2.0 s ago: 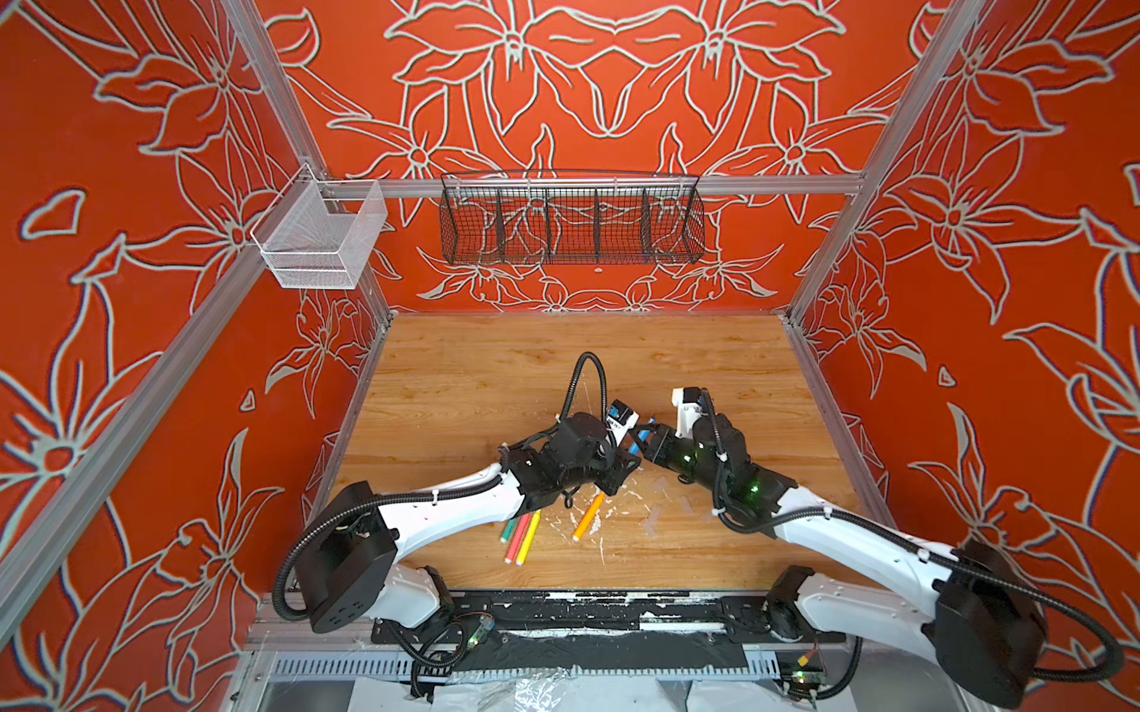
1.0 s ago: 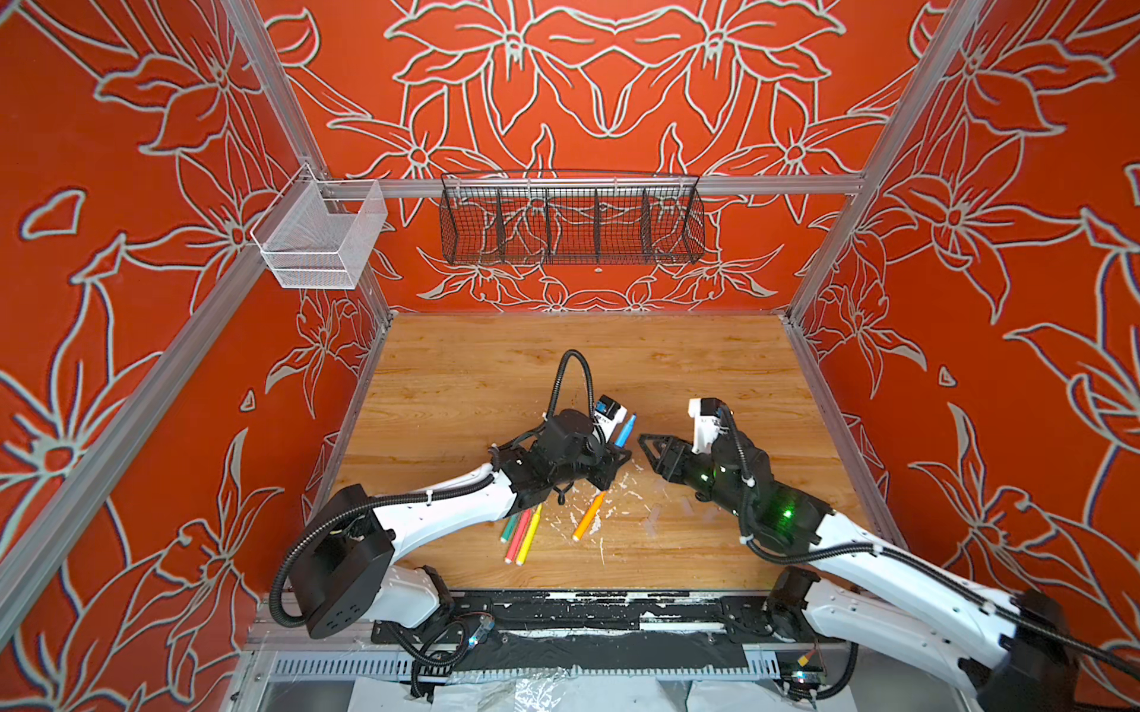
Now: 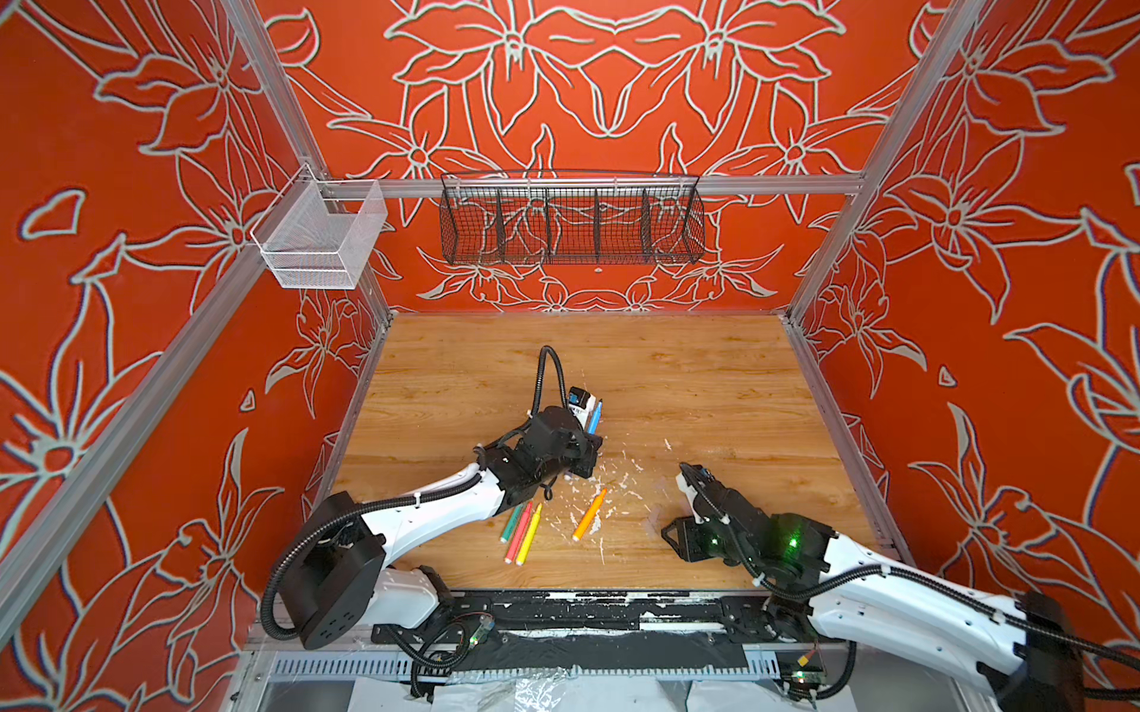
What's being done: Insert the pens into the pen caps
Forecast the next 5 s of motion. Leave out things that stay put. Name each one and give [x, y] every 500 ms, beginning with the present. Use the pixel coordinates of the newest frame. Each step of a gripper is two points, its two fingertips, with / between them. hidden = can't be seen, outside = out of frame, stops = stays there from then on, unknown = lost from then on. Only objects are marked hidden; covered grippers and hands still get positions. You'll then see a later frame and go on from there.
blue pen: [595, 422] [594, 421] [592, 420] [591, 419] [590, 418] [586, 418] [586, 418] [573, 413] stops
left gripper: [588, 434]/[602, 438] [587, 433]/[601, 437] [586, 433]/[600, 436] [585, 432]/[599, 436] [583, 431]/[597, 435] [581, 431]/[595, 434] [581, 431]/[595, 434] [568, 425]/[582, 429] stops
right gripper: [661, 530]/[673, 545] [667, 537]/[677, 553] [665, 535]/[673, 553] [653, 530]/[661, 549] [640, 527]/[649, 547] [627, 520]/[636, 539] [614, 505]/[622, 526] [601, 495]/[613, 518] [596, 484]/[607, 506] [595, 485]/[607, 507] [605, 498]/[617, 519]

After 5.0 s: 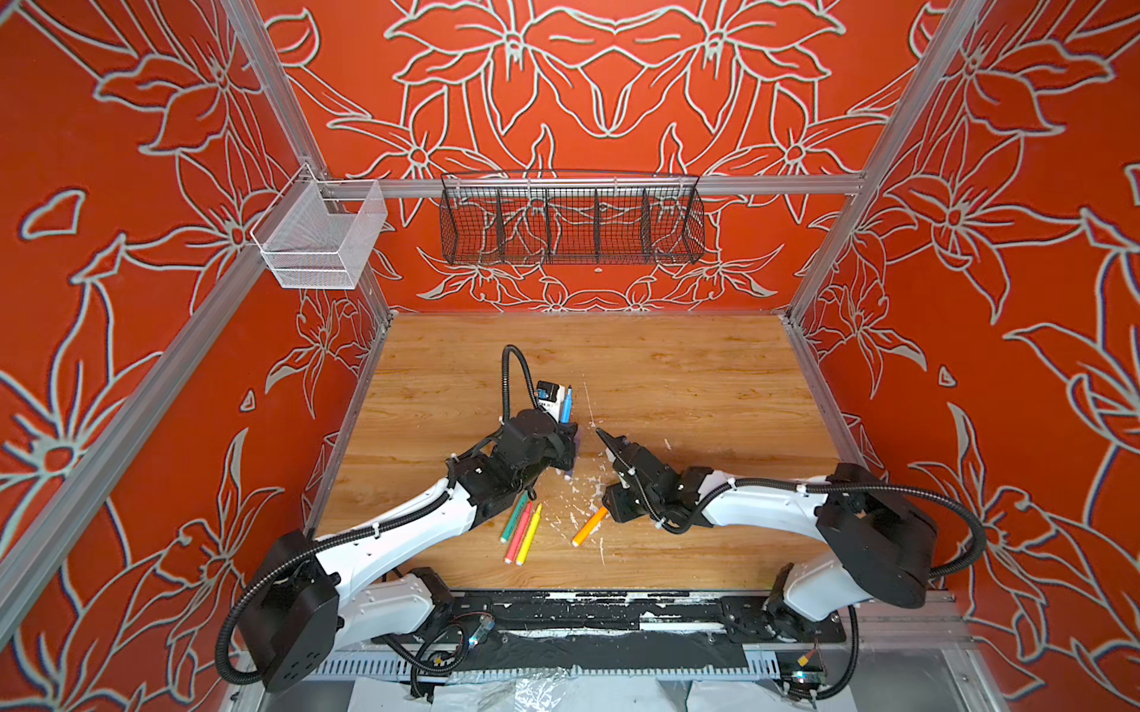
blue pen: [566, 411] [566, 411] [566, 411] [567, 412] [571, 414] [586, 423] [608, 436] [624, 446] stops
clear pen cap: hidden hidden hidden hidden [638, 465] [653, 436] [654, 423] [640, 428] [637, 417] stops
left gripper: [561, 424]/[575, 425] [561, 424]/[575, 425] [561, 424]/[575, 425] [562, 424]/[577, 426] [566, 427]/[582, 429] [580, 435]/[597, 439] [601, 448]/[618, 454] [617, 457]/[635, 464] stops
right gripper: [606, 498]/[618, 520] [607, 502]/[618, 516] [606, 504]/[615, 515] [613, 496]/[620, 505] [635, 462]/[640, 469] [653, 425]/[658, 437] [654, 409]/[660, 420] [640, 417]/[645, 425] [639, 404]/[642, 413] stops

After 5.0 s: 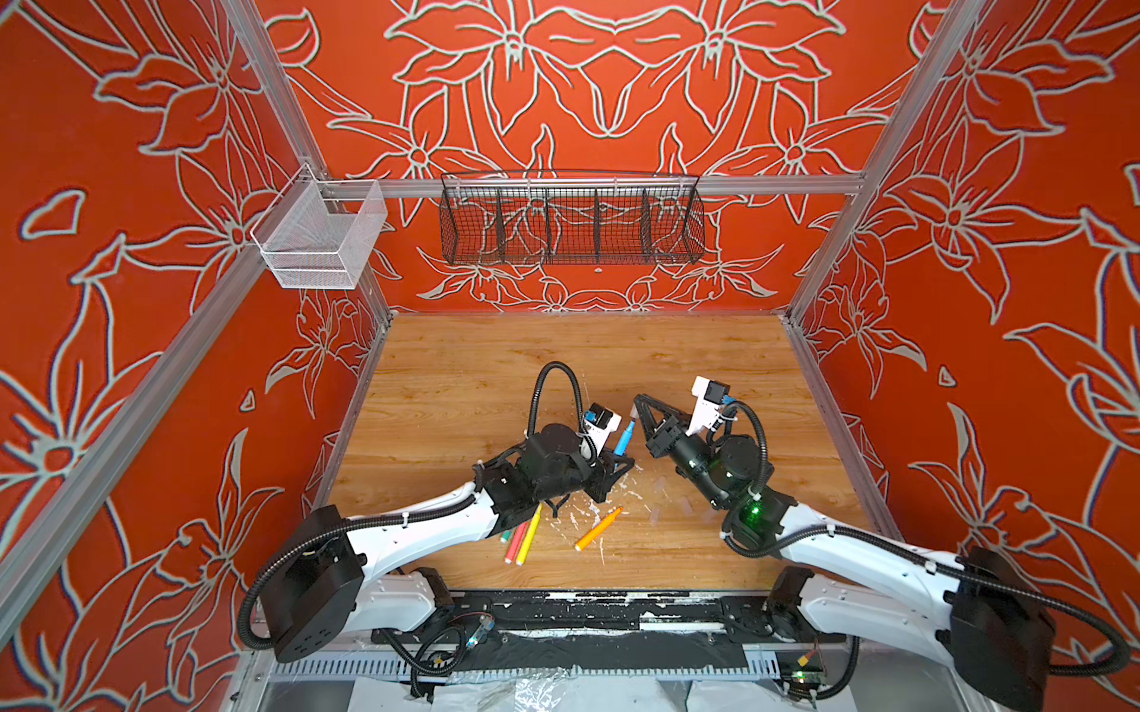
blue pen: [623, 443] [622, 445] [614, 445] [611, 446] [621, 446] [625, 451] [630, 457] [635, 452] [647, 424] [649, 402] [609, 388]
clear pen cap: [634, 413] [634, 418] [623, 422] [621, 424] [634, 422] [638, 427] [642, 433] [646, 431] [660, 401] [665, 378] [618, 365]
left gripper: [615, 454]/[632, 461] [615, 454]/[632, 461] [607, 456]/[625, 463] [605, 457]/[623, 464] [614, 457]/[632, 464] [618, 461]/[635, 468] [623, 464]/[639, 471] [628, 459]/[644, 466] [640, 431]/[656, 438] [642, 409]/[657, 416] [601, 398]/[616, 404]
right gripper: [638, 397]/[639, 408] [638, 404]/[641, 413] [626, 408]/[630, 417] [630, 414]/[629, 422] [656, 417]/[645, 425] [650, 419]/[646, 430] [644, 421]/[648, 435] [642, 415]/[649, 431] [658, 385]/[663, 401] [666, 370]/[666, 385] [661, 388]/[657, 402]

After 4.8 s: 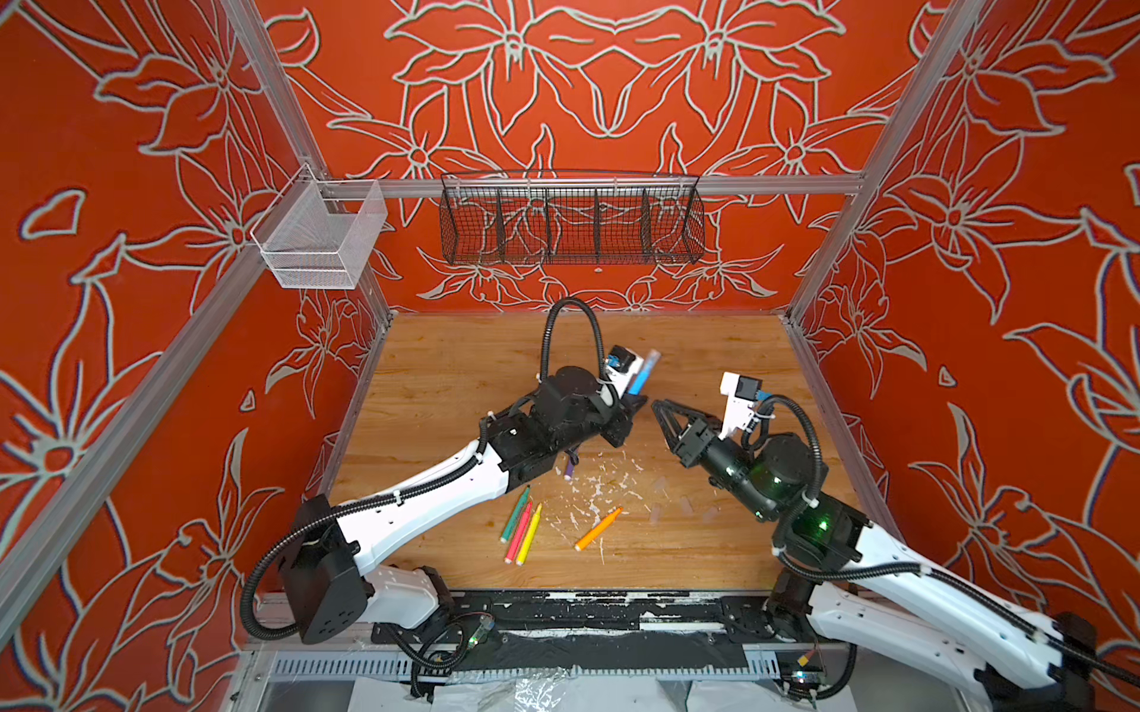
blue pen: [638, 383] [575, 393] hidden hidden hidden hidden hidden hidden [566, 450] stops
clear pen cap: [652, 358] [579, 374] hidden hidden hidden hidden hidden hidden [572, 429] stops
left gripper: [629, 393]/[645, 401] [568, 404]/[582, 408] [573, 410]/[586, 414] [570, 434]/[582, 437] [562, 458]/[574, 461] [558, 467]/[571, 470] [556, 464]/[575, 468] [572, 493]/[591, 499] [581, 526]/[598, 536] stops
right gripper: [663, 401]/[654, 408] [659, 374]/[661, 395] [673, 352]/[671, 376] [671, 369]/[674, 395] [663, 412]/[671, 435] [658, 437]/[668, 457] [660, 439]/[671, 460] [694, 432]/[697, 459] [712, 438]/[706, 465] [724, 441]/[715, 469] [722, 444]/[713, 472]

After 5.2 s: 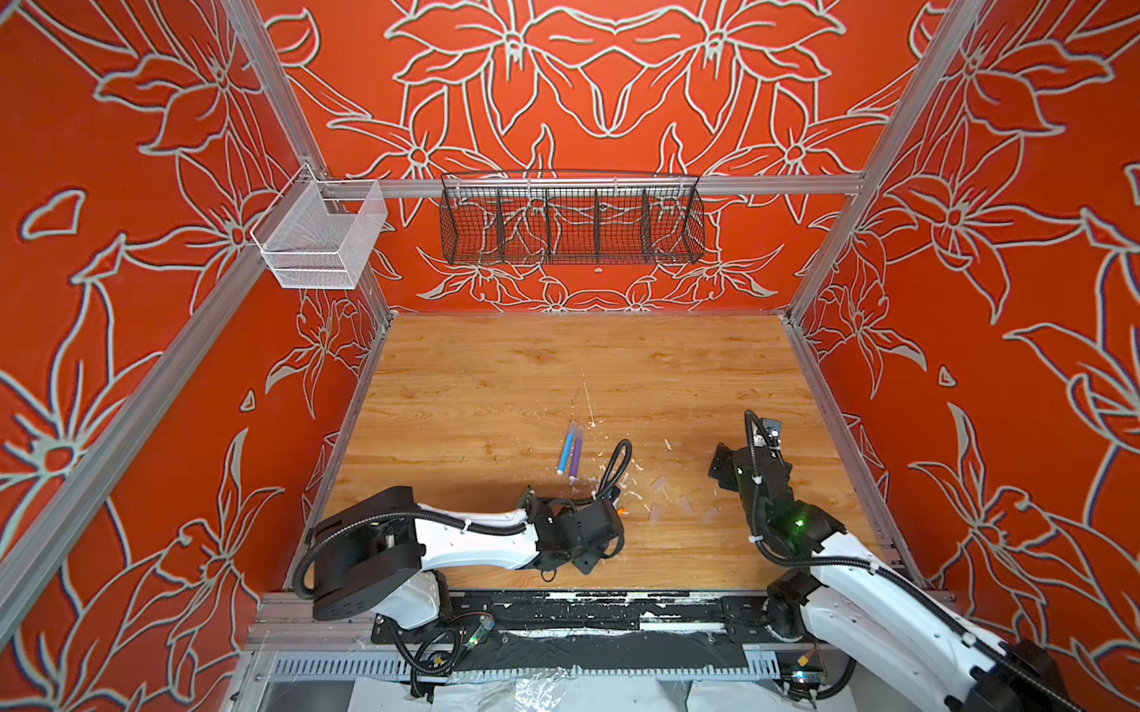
orange pen: [602, 527] hidden hidden [604, 497] [603, 495] [600, 493] [598, 491] [592, 489] [585, 488] stops
left gripper: [590, 529]/[602, 541] [593, 522]/[602, 531] [593, 514]/[603, 521] [593, 505]/[604, 511] [593, 501]/[603, 507] [591, 499]/[602, 505] [590, 497]/[601, 504] [585, 497]/[597, 504] [576, 498]/[591, 504] stops
right gripper: [720, 445]/[711, 473] [699, 452]/[693, 479] [663, 462]/[663, 488] [627, 471]/[634, 498] [610, 476]/[619, 502] [607, 476]/[613, 503] [605, 477]/[608, 503] [616, 484]/[619, 510] [639, 497]/[644, 520] [638, 511]/[646, 532] [627, 512]/[634, 532]

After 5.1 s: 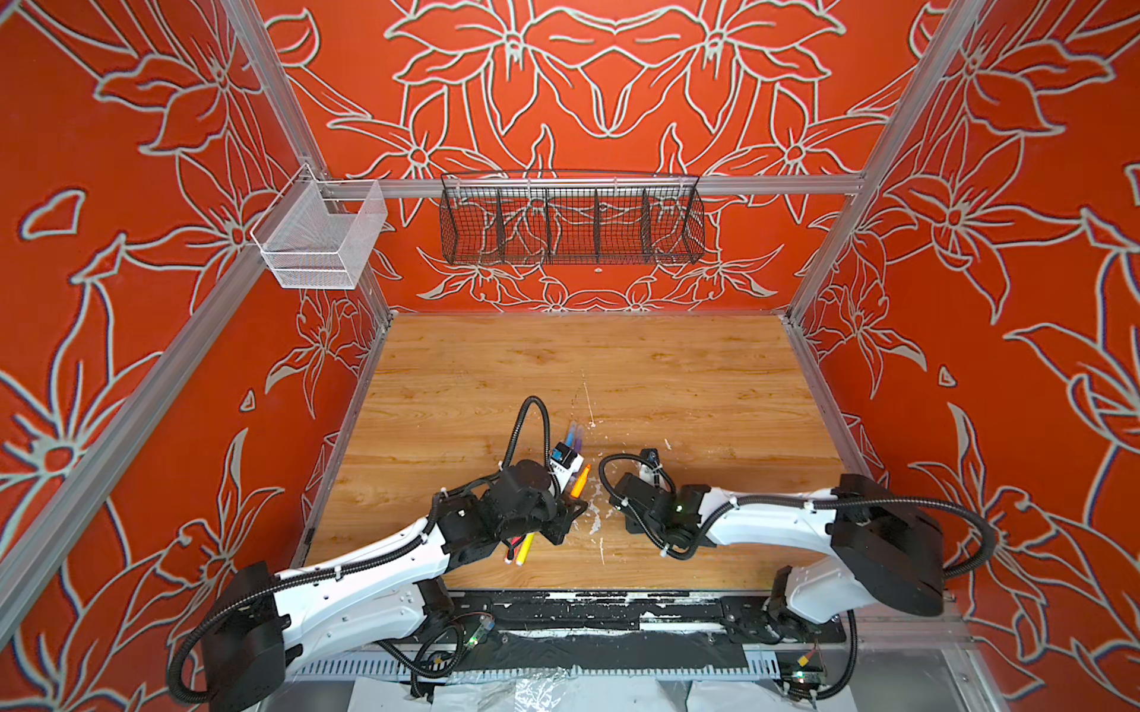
orange pen: [577, 488] [570, 491] [568, 491] [570, 491] [574, 493] [574, 493] [574, 493] [574, 492] [577, 488] [586, 457] [588, 452]
clear pen cap: hidden hidden hidden hidden hidden hidden hidden hidden hidden [628, 456] [631, 420]
left gripper: [570, 498]/[586, 504] [565, 500]/[581, 506] [563, 500]/[579, 507] [565, 500]/[581, 507] [566, 504]/[582, 509] [566, 504]/[582, 509] [566, 504]/[582, 509] [567, 503]/[583, 508] [570, 498]/[586, 504] [580, 468]/[597, 473] [582, 463]/[600, 466]
right gripper: [623, 511]/[631, 530] [597, 506]/[607, 527] [606, 509]/[620, 534] [632, 516]/[643, 539] [648, 520]/[657, 541] [643, 515]/[649, 533] [638, 513]/[643, 525] [637, 514]/[642, 525] [643, 511]/[647, 522] [631, 448]/[633, 457] [631, 409]/[634, 420]

